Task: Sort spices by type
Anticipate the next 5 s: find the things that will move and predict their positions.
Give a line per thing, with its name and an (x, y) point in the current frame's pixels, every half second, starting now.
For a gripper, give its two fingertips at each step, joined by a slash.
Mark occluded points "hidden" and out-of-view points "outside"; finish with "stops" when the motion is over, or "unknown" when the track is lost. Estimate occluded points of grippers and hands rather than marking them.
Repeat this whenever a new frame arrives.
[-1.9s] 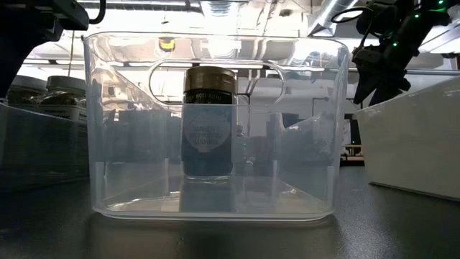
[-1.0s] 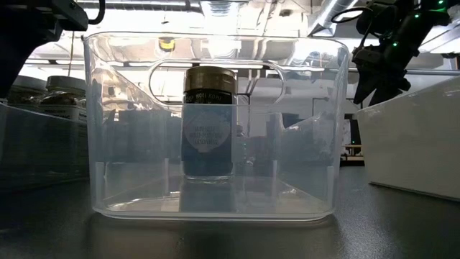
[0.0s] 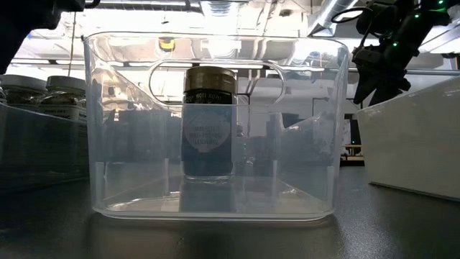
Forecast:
robot's left gripper: outside outside/(6, 36) (68, 56)/(99, 43) (117, 72)/(136, 68) (145, 64)/(156, 62) (140, 74)/(147, 66) (119, 66)/(127, 55) (116, 69)/(125, 58) (111, 73)/(121, 64) (111, 73)/(121, 64) (113, 78)/(123, 70)
robot's right gripper: (354, 103)/(369, 111) (354, 103)/(369, 111) (354, 103)/(369, 111) (332, 88)/(349, 100) (291, 63)/(305, 81) (259, 65)/(274, 80) (227, 70)/(242, 80) (220, 87)/(234, 93) (240, 97)/(257, 103) (249, 106)/(269, 111) (248, 122)/(268, 126)

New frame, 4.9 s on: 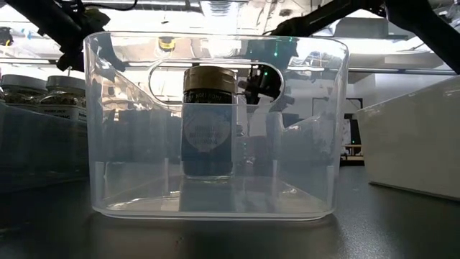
dark red spice jar: (255, 144) (255, 144) (255, 144) (255, 144) (259, 131) (268, 97) (325, 52) (387, 15) (430, 14) (459, 35) hidden
robot's left gripper: (112, 77)/(123, 69) (116, 77)/(126, 69) (115, 77)/(126, 69) (115, 78)/(125, 69) (115, 78)/(125, 69) (115, 77)/(125, 70) (126, 69)/(133, 60) (151, 58)/(155, 46) (154, 68)/(158, 58) stops
robot's right gripper: (248, 118)/(268, 123) (248, 133)/(268, 138) (248, 141)/(268, 145) (244, 149)/(265, 153) (251, 151)/(265, 153) (261, 118)/(272, 121) (308, 53)/(314, 59) (391, 3)/(384, 22) outside/(433, 17) outside outside

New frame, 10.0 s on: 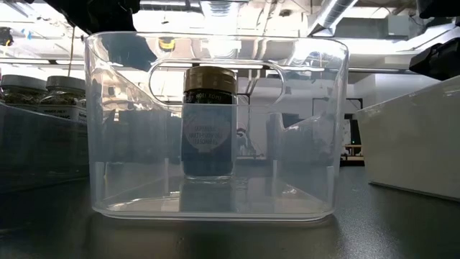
robot's left gripper: (153, 67)/(156, 57) (153, 67)/(156, 57) (153, 68)/(156, 58) (153, 68)/(156, 58) (153, 68)/(156, 58) (153, 68)/(156, 58) (153, 68)/(156, 58) (153, 68)/(157, 56) (153, 67)/(161, 54) (157, 70)/(170, 57) (152, 75)/(168, 65)
robot's right gripper: outside outside outside outside outside outside outside outside/(447, 60) (409, 35)/(396, 49) (384, 52)/(389, 60) (369, 57)/(382, 65)

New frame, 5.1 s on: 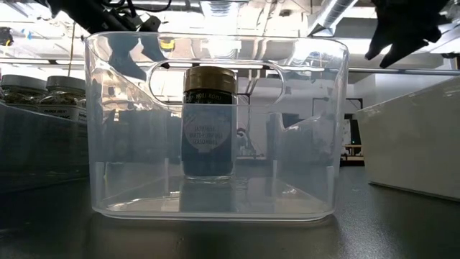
dark round seasoning jar: (119, 140) (119, 140) (119, 140) (119, 140) (119, 140) (119, 140) (119, 140) (119, 140) (119, 140) (139, 109) (171, 59)
robot's left gripper: (151, 76)/(168, 65) (148, 74)/(166, 64) (129, 93)/(148, 90) (120, 118)/(136, 117) (116, 118)/(130, 117) (107, 127)/(122, 126) (107, 133)/(122, 132) (106, 133)/(121, 132) (106, 133)/(120, 132) (118, 116)/(129, 114) (157, 57)/(164, 51)
robot's right gripper: (366, 58)/(381, 66) (359, 62)/(377, 69) (357, 62)/(376, 70) stops

